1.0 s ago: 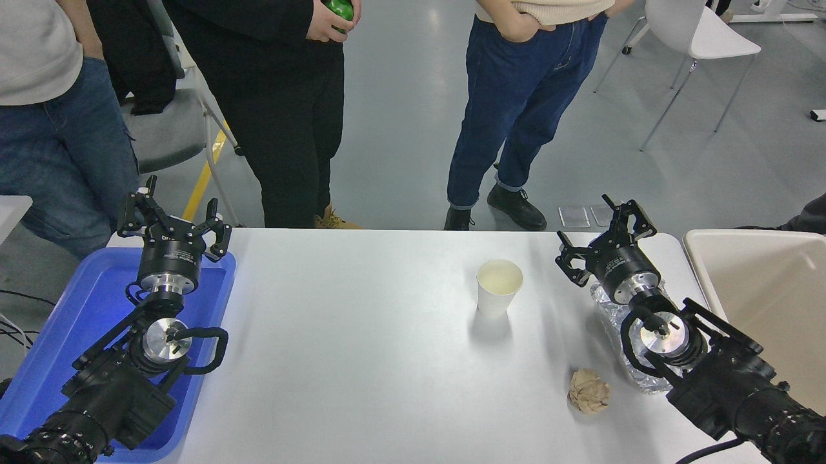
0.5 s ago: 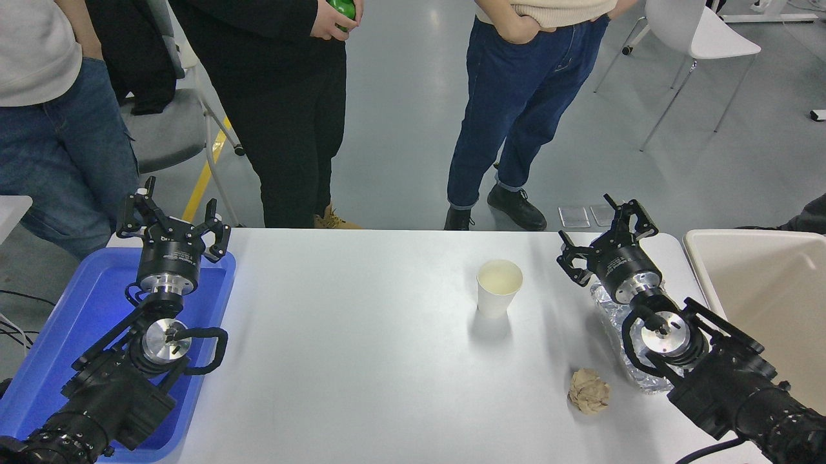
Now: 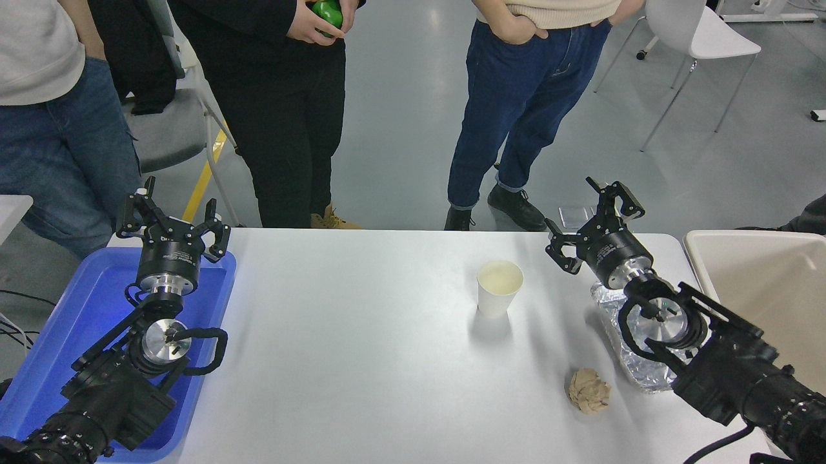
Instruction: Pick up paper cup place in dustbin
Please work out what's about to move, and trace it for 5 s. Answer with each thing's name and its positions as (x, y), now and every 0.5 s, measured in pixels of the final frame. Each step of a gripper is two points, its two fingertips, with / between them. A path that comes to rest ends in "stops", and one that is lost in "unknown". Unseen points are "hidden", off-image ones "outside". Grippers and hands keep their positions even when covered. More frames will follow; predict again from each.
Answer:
robot's right gripper: (588, 189)/(549, 225) (577, 146)/(563, 198) (568, 218)/(601, 249) (575, 262)/(629, 260) (568, 271)/(635, 265) (566, 247)/(638, 240) (582, 249)/(648, 233) (530, 240)/(583, 225) (494, 257)/(542, 251) (498, 271)/(544, 268) (512, 285)/(535, 283)

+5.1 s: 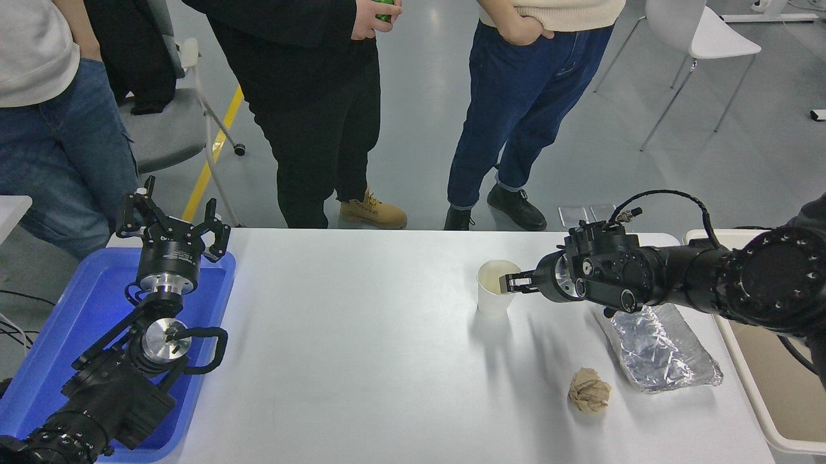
white paper cup: (498, 287) (502, 289) (523, 245) (584, 187) (656, 181) (795, 189) hidden (814, 318) hidden hidden hidden
robot's right gripper: (515, 286)/(531, 284) (521, 282)/(521, 282) (542, 233)/(542, 233) (602, 174)/(602, 174) (664, 166)/(664, 166) outside outside outside outside (735, 233)/(782, 263) (612, 206)/(664, 216)

